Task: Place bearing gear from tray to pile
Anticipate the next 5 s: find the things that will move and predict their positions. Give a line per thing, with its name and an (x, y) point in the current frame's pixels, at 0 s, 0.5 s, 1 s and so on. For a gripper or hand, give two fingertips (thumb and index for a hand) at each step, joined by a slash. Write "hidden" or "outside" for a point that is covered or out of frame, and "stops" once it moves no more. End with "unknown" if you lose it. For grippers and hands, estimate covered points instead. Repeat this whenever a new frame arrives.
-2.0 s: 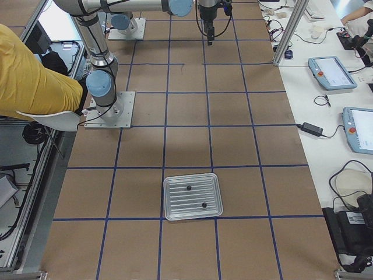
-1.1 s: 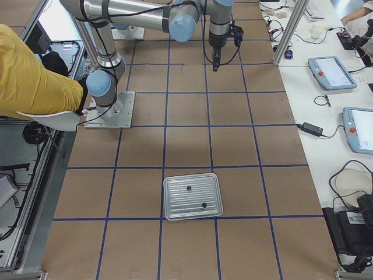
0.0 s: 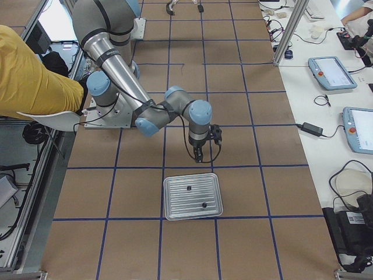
small black bearing gear: (189, 188) hidden hidden hidden hidden (194, 193) (203, 178) (219, 151) (211, 95) (201, 67) (189, 57)
human hand on the left: outside outside outside outside outside (4, 27)/(8, 22) (21, 19)/(24, 15) (49, 6)/(51, 2) outside outside outside
robot's right gripper: (195, 144)/(198, 161) (187, 177)/(191, 194) (184, 180)/(189, 196) (186, 183)/(189, 195) (189, 183)/(191, 193) (191, 186)/(192, 191) (196, 182)/(197, 187) (216, 146)/(218, 151) (214, 88)/(214, 91) (195, 56)/(195, 59) (190, 53)/(190, 56)

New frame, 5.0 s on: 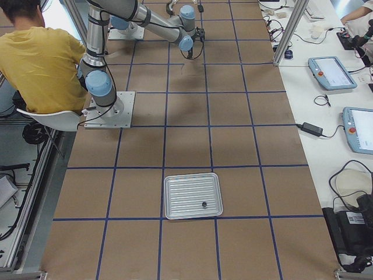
small black bearing gear: (189, 57) hidden hidden (189, 57) (189, 57) (189, 57) (195, 45) (201, 31) hidden hidden hidden
small black bearing gear: (204, 205) (204, 205) (204, 205) (204, 205) (204, 205) (204, 205) (206, 206) (208, 207) (209, 207) (217, 178) (229, 131)
robot's left gripper: outside (198, 5)/(197, 13) (198, 24)/(197, 32) (195, 41)/(192, 50) (192, 48)/(188, 56) (190, 52)/(188, 57) (190, 54)/(189, 56) (200, 37)/(199, 39) (204, 6)/(203, 8) outside outside/(191, 1)
robot's right gripper: (190, 53)/(190, 56) (203, 57)/(205, 68) (210, 93)/(213, 107) (209, 142)/(214, 158) (205, 176)/(211, 193) (203, 190)/(208, 205) (202, 194)/(207, 208) (202, 196)/(207, 209) (203, 200)/(205, 205) (210, 187)/(212, 192) (226, 128)/(227, 132)

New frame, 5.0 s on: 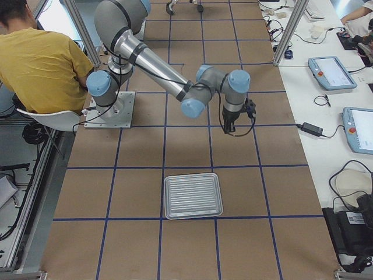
small black bearing gear: (229, 131) (212, 95) (195, 60) (192, 54) (192, 54) (192, 54) (192, 54) (192, 54) (192, 54) (192, 53) (195, 50)
robot's left gripper: outside/(191, 1) (191, 2)/(191, 4) (191, 1)/(191, 4) outside/(194, 2) outside/(201, 3) (207, 6)/(206, 14) (204, 26)/(203, 34) (198, 40)/(197, 48) (195, 46)/(193, 54) (193, 47)/(192, 55) (192, 50)/(192, 54)
robot's right gripper: (226, 127)/(227, 131) (213, 70)/(212, 73) (197, 52)/(196, 55) (193, 51)/(192, 55) (205, 52)/(204, 63) (197, 39)/(197, 51) (199, 32)/(200, 44) (206, 35)/(208, 47) stops

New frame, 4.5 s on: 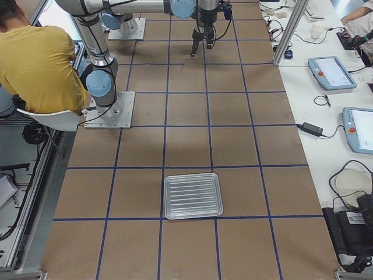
small black bearing gear: (192, 54) (194, 50) (197, 46) (198, 43) hidden hidden hidden hidden hidden hidden hidden
robot's left gripper: (193, 47)/(192, 55) (193, 50)/(192, 54) (193, 50)/(193, 52) (200, 32)/(200, 34) (202, 10)/(201, 11) (196, 2)/(196, 4) (193, 3)/(192, 5) (191, 3)/(191, 5) stops

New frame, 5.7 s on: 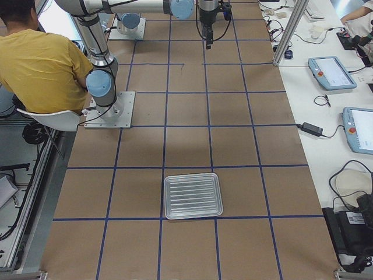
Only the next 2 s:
robot's left gripper: outside/(200, 2) outside outside outside outside

